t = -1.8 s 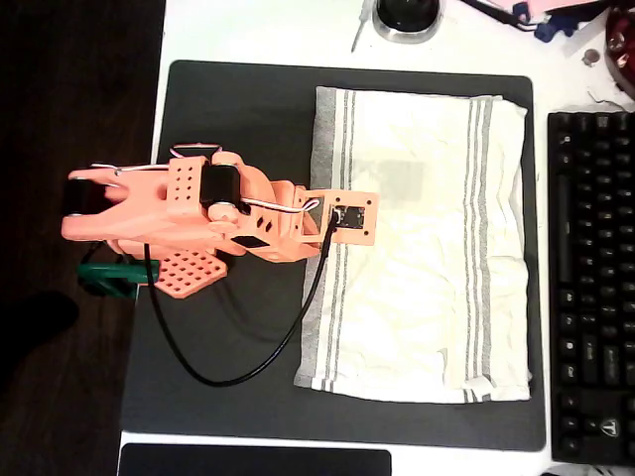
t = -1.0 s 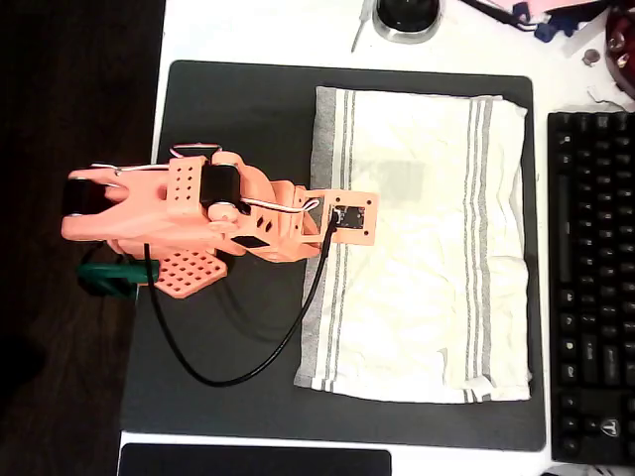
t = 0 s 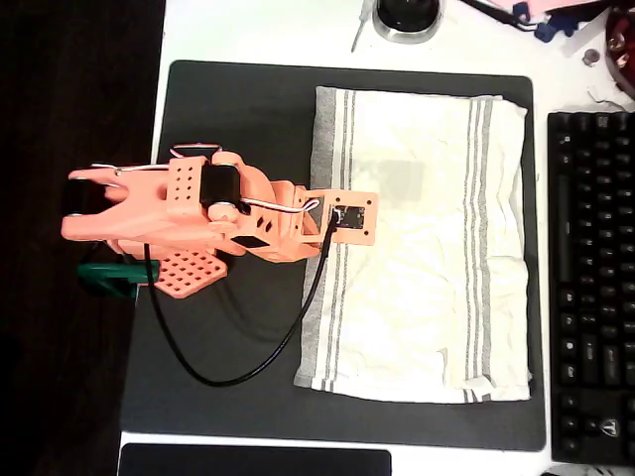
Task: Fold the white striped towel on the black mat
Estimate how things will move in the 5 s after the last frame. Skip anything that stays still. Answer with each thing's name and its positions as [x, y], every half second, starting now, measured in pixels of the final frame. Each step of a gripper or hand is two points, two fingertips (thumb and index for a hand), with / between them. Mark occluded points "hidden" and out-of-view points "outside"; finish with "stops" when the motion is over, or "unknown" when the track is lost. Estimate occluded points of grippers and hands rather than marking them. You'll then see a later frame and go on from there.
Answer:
gripper: [317, 251]/[317, 251] [317, 251]/[317, 251] [317, 251]/[317, 251] [317, 251]/[317, 251] [317, 251]/[317, 251] [318, 247]/[318, 247] [318, 246]/[318, 240] [343, 223]/[342, 218] [388, 130]/[387, 117] [413, 79]/[413, 60] [415, 93]/[417, 75]

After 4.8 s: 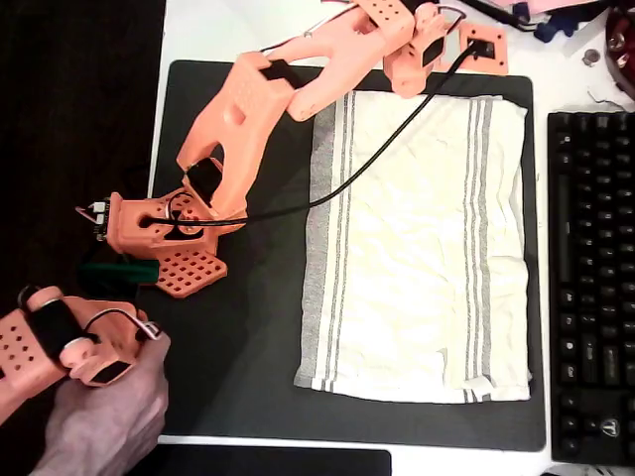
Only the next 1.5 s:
white striped towel: [416, 247] [416, 247] [416, 239] [415, 207]
human hand: [84, 362]/[156, 333] [96, 379]/[170, 351] [88, 371]/[161, 340] [48, 329]/[114, 280]
gripper: [416, 86]/[416, 68] [420, 103]/[421, 87] [424, 108]/[424, 107] [427, 41]/[427, 40]

